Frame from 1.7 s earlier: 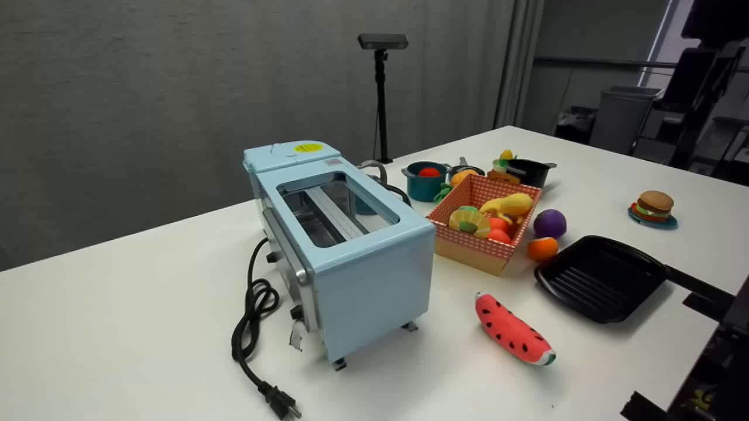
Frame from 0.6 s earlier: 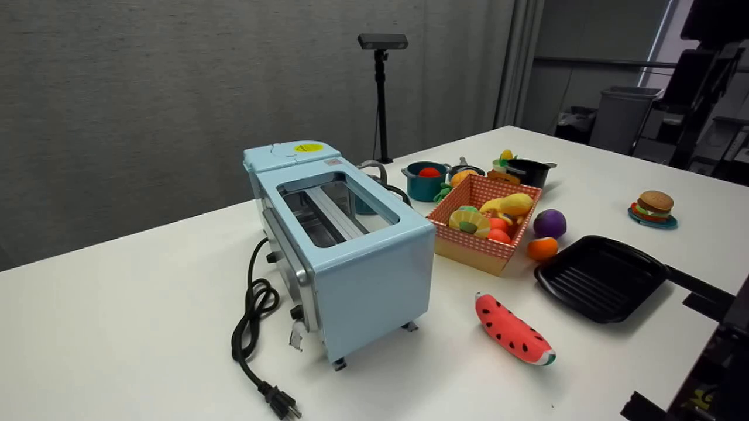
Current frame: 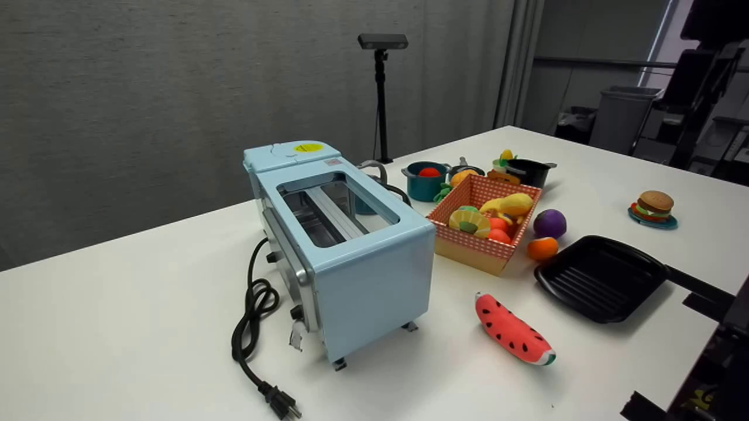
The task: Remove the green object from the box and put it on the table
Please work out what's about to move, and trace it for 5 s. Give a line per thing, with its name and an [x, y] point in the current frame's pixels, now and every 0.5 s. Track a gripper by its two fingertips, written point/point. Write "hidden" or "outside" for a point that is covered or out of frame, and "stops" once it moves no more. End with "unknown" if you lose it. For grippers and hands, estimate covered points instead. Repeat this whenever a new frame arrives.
gripper: [690, 130]/[668, 142] [690, 130]/[668, 142] [672, 126]/[648, 137] [614, 117]/[585, 123] [579, 117]/[549, 123] [547, 135]/[519, 145] [516, 157]/[491, 170] [503, 166]/[479, 179] [498, 174]/[474, 189] [491, 180]/[469, 197] [496, 186]/[474, 203]

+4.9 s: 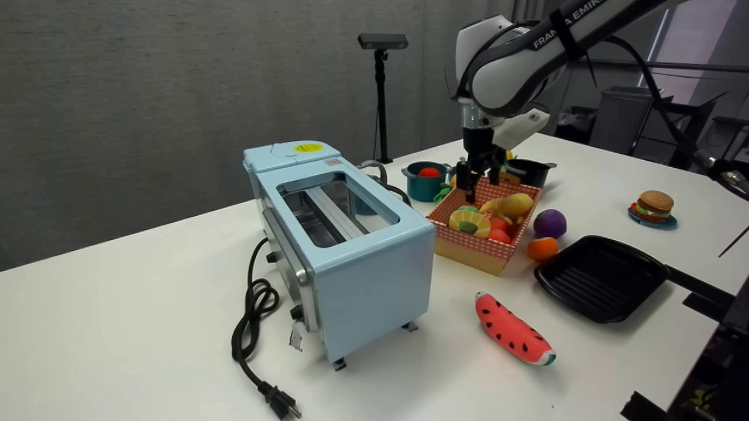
gripper: [494, 184]/[472, 201] [498, 188]/[478, 207] [489, 193]/[471, 214] [480, 194]/[464, 215] [475, 198]/[460, 219] [473, 197]/[458, 219] [472, 197]/[457, 219] [472, 197]/[457, 219] [472, 197]/[457, 219] [471, 198]/[457, 219] [468, 207]/[461, 216]

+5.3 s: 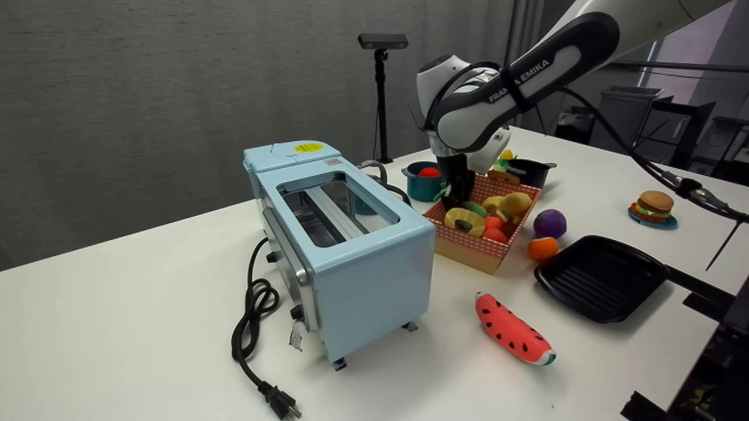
green plush pear: [469, 214] [466, 202] [484, 185] [503, 168] [522, 151] [544, 145] [567, 139] [586, 136] [559, 177] [540, 203] [537, 203]
gripper: [467, 209]/[464, 213] [463, 197]/[461, 200] [467, 168]/[465, 171] [492, 154]/[489, 156] [521, 145]/[517, 147] [545, 138]/[541, 140] [578, 128]/[573, 129] [601, 119]/[579, 125] [605, 122]/[575, 129] [597, 134]/[569, 141] [597, 137]/[569, 144]

